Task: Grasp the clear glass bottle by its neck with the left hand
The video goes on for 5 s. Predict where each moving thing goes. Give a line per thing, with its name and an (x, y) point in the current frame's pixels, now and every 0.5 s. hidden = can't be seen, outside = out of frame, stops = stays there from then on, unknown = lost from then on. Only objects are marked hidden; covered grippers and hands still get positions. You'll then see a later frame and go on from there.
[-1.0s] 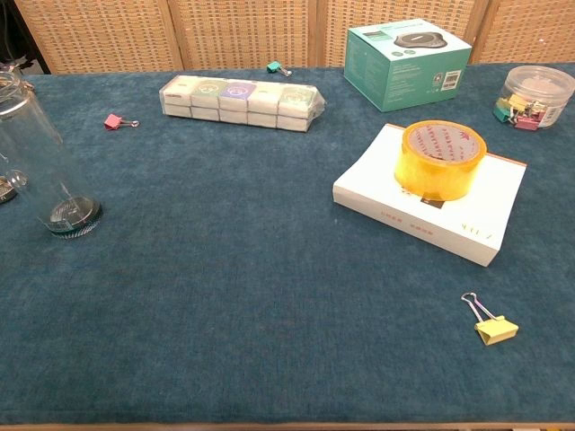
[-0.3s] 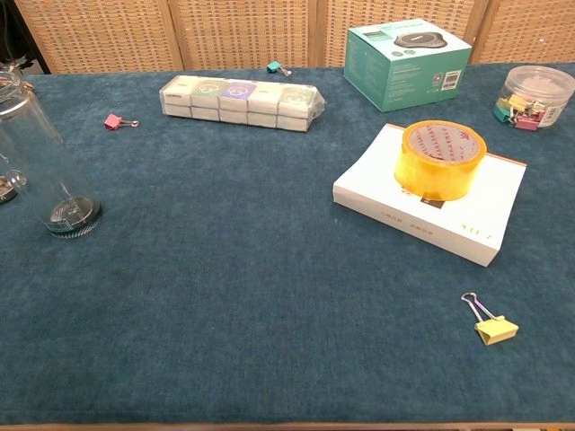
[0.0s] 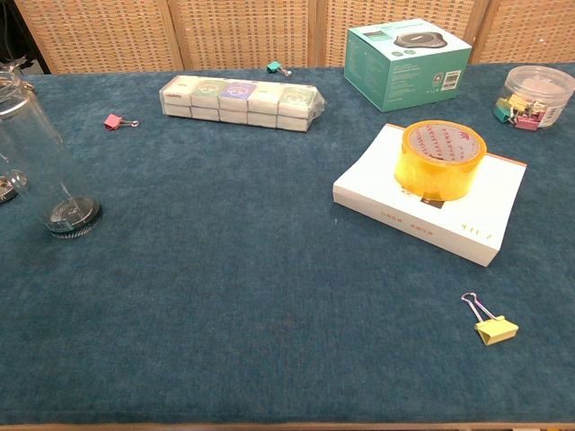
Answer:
clear glass bottle: (4, 178) (4, 178) (4, 178) (4, 178) (4, 178) (4, 178) (3, 161) hidden hidden hidden hidden

